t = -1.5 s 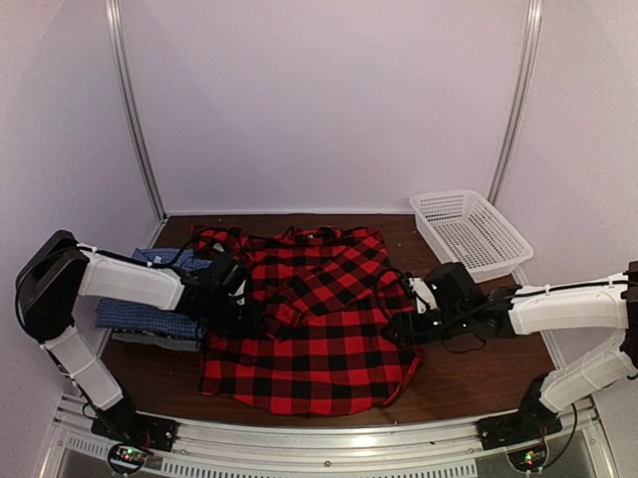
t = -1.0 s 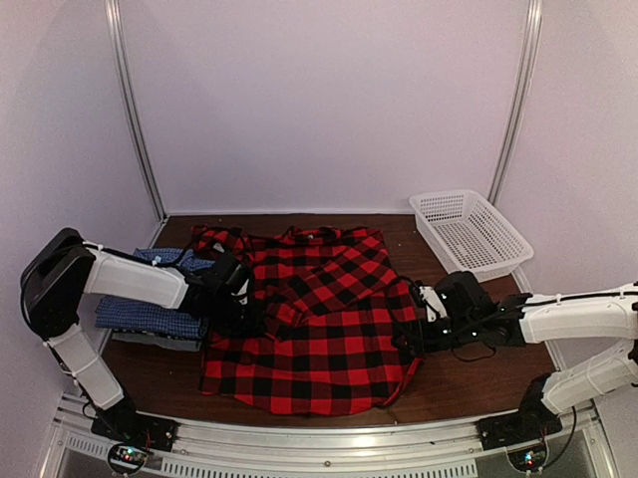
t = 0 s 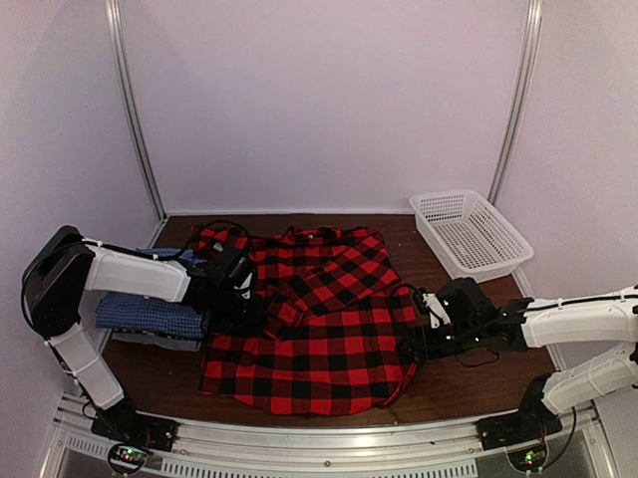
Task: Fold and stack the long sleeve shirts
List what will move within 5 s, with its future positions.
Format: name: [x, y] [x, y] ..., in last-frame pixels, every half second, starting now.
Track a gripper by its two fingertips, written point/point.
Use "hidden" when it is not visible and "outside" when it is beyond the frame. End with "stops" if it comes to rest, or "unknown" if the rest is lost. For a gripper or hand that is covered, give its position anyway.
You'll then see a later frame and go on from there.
robot's left gripper: [260, 325]/[266, 324] [275, 296]/[275, 296] [274, 291]/[282, 290] [236, 321]/[261, 318] [223, 363]/[248, 360] [213, 373]/[240, 370] [258, 318]/[285, 315] [264, 323]/[287, 320] [267, 329]/[285, 328] [275, 331]/[280, 331] [295, 246]/[295, 246]
robot's right gripper: [396, 349]/[417, 346] [403, 357]/[423, 355] [418, 379]/[426, 378] [426, 377]/[426, 377] [433, 374]/[433, 374] [435, 368]/[435, 368] [430, 352]/[430, 352] [432, 352]/[432, 352] [432, 354]/[432, 354] [432, 354]/[432, 354] [433, 360]/[433, 360]

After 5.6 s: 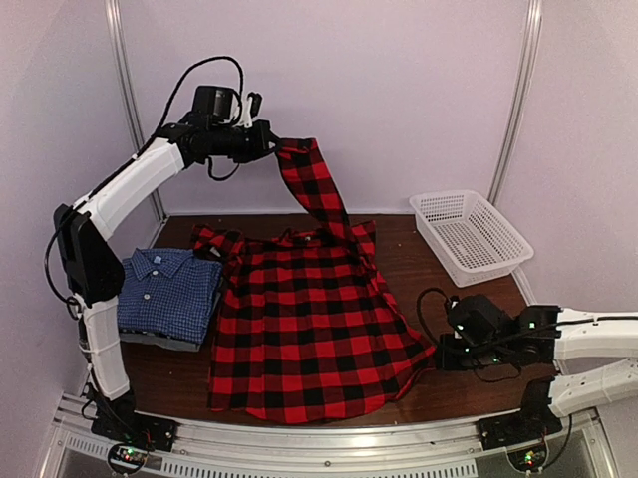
red and black plaid shirt: [309, 307] [293, 307] [284, 307] [280, 310] [282, 317] [282, 327] stops
robot's left gripper: [282, 145]/[282, 145] [251, 150]/[251, 150] [226, 147]/[226, 146] [229, 159]/[229, 159] [245, 178]/[245, 178] [263, 221]/[263, 221] [301, 290]/[301, 290] [305, 316]/[318, 320] [264, 317]/[279, 317] [235, 318]/[250, 316] [232, 317]/[247, 315]
robot's right gripper: [434, 356]/[434, 356] [378, 382]/[378, 382] [333, 392]/[333, 392] [307, 397]/[316, 394] [329, 327]/[353, 329] [357, 301]/[376, 305] [355, 305]/[373, 309] [356, 314]/[376, 319] [312, 322]/[337, 322] [274, 339]/[298, 334] [275, 345]/[299, 339]

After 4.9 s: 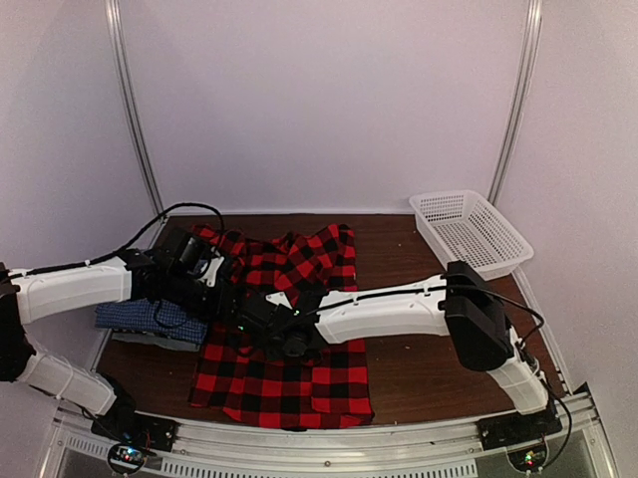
robot's left gripper: [233, 316]/[247, 314] [232, 316]/[246, 315] [231, 317]/[244, 316] [231, 319]/[245, 319] [239, 326]/[251, 324] [254, 316]/[265, 312] [277, 314]/[288, 309] [293, 317]/[303, 311] [297, 311]/[298, 311] [295, 304]/[295, 304] [293, 309]/[293, 309]
robot's right gripper: [273, 343]/[297, 337] [280, 345]/[295, 341] [287, 343]/[287, 343] [284, 311]/[284, 311] [360, 351]/[360, 351] [350, 339]/[350, 339] [354, 332]/[354, 332] [357, 327]/[357, 327] [357, 323]/[357, 323] [360, 338]/[360, 338] [347, 371]/[347, 371]

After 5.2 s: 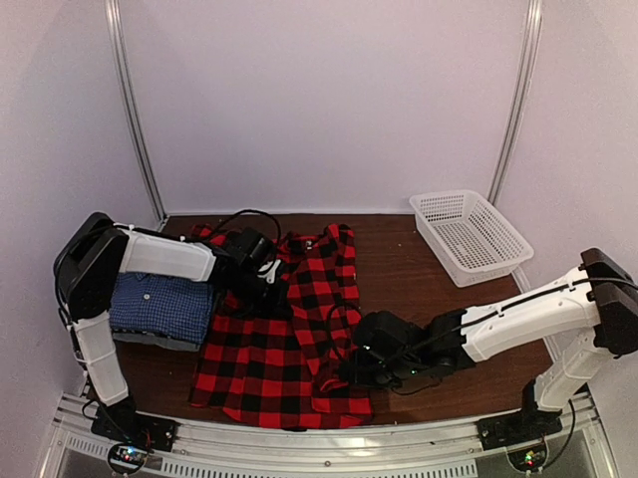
robot's left gripper: [292, 314]/[292, 314] [292, 319]/[292, 319] [292, 320]/[292, 320] [286, 317]/[290, 317] [280, 309]/[286, 308] [276, 306]/[281, 305] [289, 297]/[294, 296] [314, 316]/[320, 315] [324, 326]/[329, 326] [330, 340]/[336, 340] [322, 345]/[330, 346]
robot's right gripper: [348, 378]/[348, 378] [348, 387]/[348, 387] [347, 382]/[362, 384] [331, 364]/[337, 364] [340, 383]/[345, 383] [338, 324]/[351, 326] [360, 238]/[373, 242] [352, 230]/[365, 235] [349, 240]/[355, 243] [365, 254]/[365, 254] [380, 245]/[394, 248]

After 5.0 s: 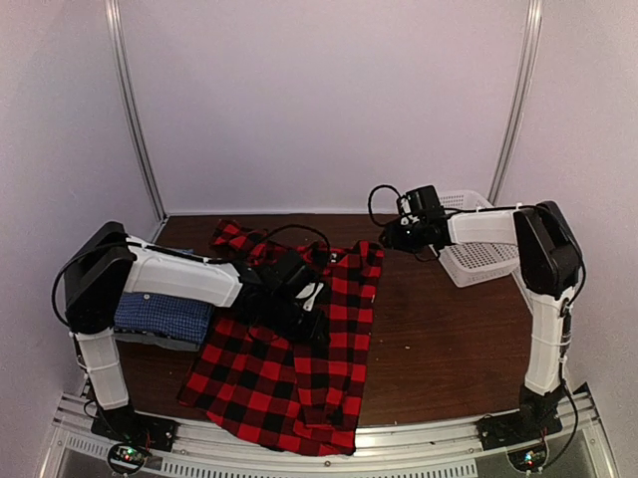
robot's left gripper: [321, 341]/[329, 342] [290, 328]/[298, 326] [288, 326]/[297, 325] [290, 328]/[298, 327] [292, 331]/[300, 330] [293, 334]/[301, 333] [294, 334]/[302, 333] [296, 333]/[304, 332] stops
robot's right gripper: [380, 239]/[394, 243] [322, 234]/[337, 228] [324, 261]/[337, 250] [321, 270]/[331, 260] [329, 256]/[330, 256] [334, 234]/[334, 234] [329, 231]/[347, 215] [332, 237]/[351, 218] [341, 255]/[356, 239] [352, 233]/[354, 231] [355, 229]/[367, 219]

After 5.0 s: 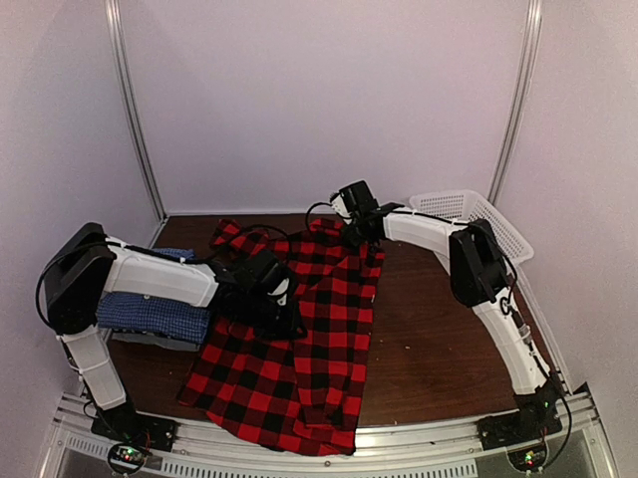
robot's left gripper: [299, 336]/[307, 335] [303, 335]/[311, 334] [304, 336]/[312, 335] [304, 337]/[312, 336] [304, 338]/[312, 337] [304, 338]/[312, 337] [305, 341]/[312, 340] [312, 333]/[320, 332] [309, 332]/[317, 331] [284, 330]/[293, 329] [278, 329]/[287, 328]
robot's right gripper: [355, 229]/[367, 219] [349, 222]/[371, 208] [362, 216]/[380, 213] [359, 237]/[374, 236] [358, 243]/[369, 243] [363, 232]/[366, 232] [367, 223]/[382, 222] [358, 248]/[367, 248] [373, 240]/[381, 241] [374, 233]/[386, 235] [378, 241]/[393, 243]

